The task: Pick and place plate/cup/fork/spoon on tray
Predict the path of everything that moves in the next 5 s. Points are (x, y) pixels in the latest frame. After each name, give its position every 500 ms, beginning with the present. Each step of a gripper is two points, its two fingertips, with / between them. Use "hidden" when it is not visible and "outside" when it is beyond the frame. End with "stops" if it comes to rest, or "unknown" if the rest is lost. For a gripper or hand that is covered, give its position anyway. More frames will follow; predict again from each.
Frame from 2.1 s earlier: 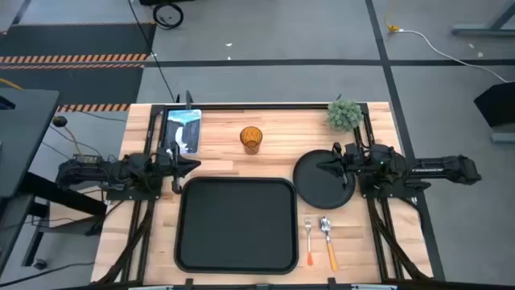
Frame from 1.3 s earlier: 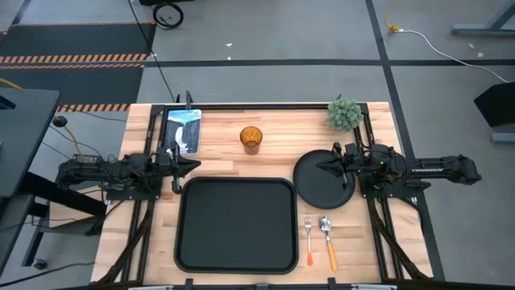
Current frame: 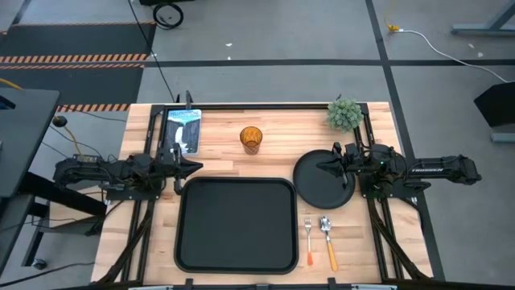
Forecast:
amber cup: (251, 140) (251, 140) (251, 140) (251, 140) hidden hidden hidden hidden hidden (276, 182) (281, 194)
left gripper: (203, 164)/(203, 167) (212, 156)/(212, 159) (233, 154)/(233, 158) (250, 151)/(250, 157) (251, 141)/(251, 154) (249, 140)/(249, 152) (248, 142)/(248, 151) (247, 144)/(247, 149) (259, 162)/(259, 166) (273, 185)/(272, 188) (278, 197)/(276, 200)

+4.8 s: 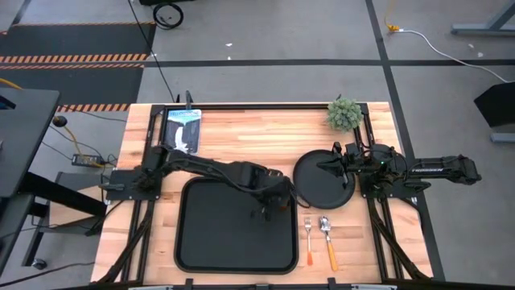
left gripper: (278, 197)/(277, 201) (277, 195)/(275, 199) (279, 192)/(273, 201) (284, 195)/(277, 209) (293, 200)/(286, 214) (302, 203)/(296, 217) (306, 204)/(301, 217) (310, 200)/(306, 213) (311, 198)/(307, 210) (310, 195)/(306, 207) (309, 194)/(306, 203)

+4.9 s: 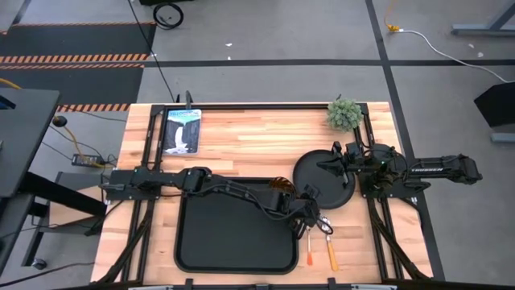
round black plate: (323, 179) (323, 179) (327, 180) (331, 178) (331, 186) (329, 197) (327, 210) (327, 221) (326, 226) (315, 241) (305, 257)
left gripper: (309, 193)/(306, 204) (309, 195)/(307, 201) (310, 196)/(308, 199) (313, 195)/(312, 198) (312, 202)/(311, 205) (310, 210)/(309, 213) (308, 221)/(307, 224) (307, 229)/(305, 232) (306, 234)/(304, 237) (296, 253)/(294, 256) (286, 271)/(284, 275)

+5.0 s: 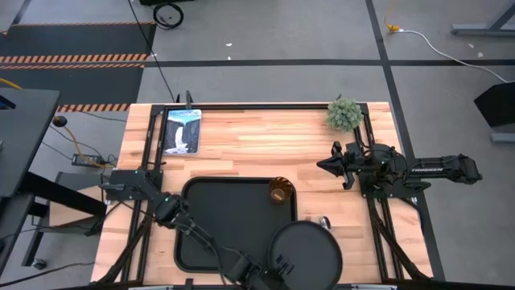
round black plate: (305, 257) (294, 265) (284, 274) (272, 263) (266, 252) (260, 246) (257, 238) stops
left gripper: (286, 271)/(284, 275) outside outside (256, 280)/(256, 284) (253, 271)/(253, 274) (249, 266)/(249, 269) (249, 259)/(249, 262) (249, 255)/(249, 260) (250, 253)/(250, 263) (255, 249)/(254, 263) (264, 246)/(261, 261)

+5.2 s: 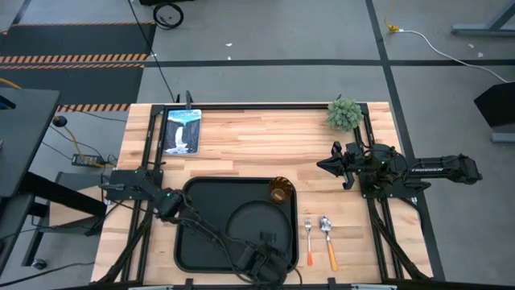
left gripper: (268, 246)/(264, 261) (272, 248)/(268, 263) (280, 244)/(278, 259) (289, 240)/(288, 255) (299, 230)/(305, 241) (302, 231)/(310, 243) (305, 232)/(313, 243) (305, 228)/(311, 241) (305, 225)/(310, 238) (305, 220)/(307, 234) (306, 216)/(304, 229)

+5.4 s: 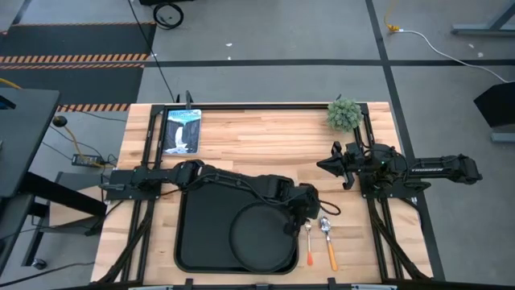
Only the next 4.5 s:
left gripper: (307, 212)/(301, 225) (307, 205)/(302, 218) (307, 198)/(304, 211) (307, 199)/(305, 212) (307, 206)/(304, 219) (306, 213)/(301, 226) (307, 218)/(301, 230) (308, 222)/(302, 233) (310, 226)/(303, 237) (292, 234)/(285, 245)

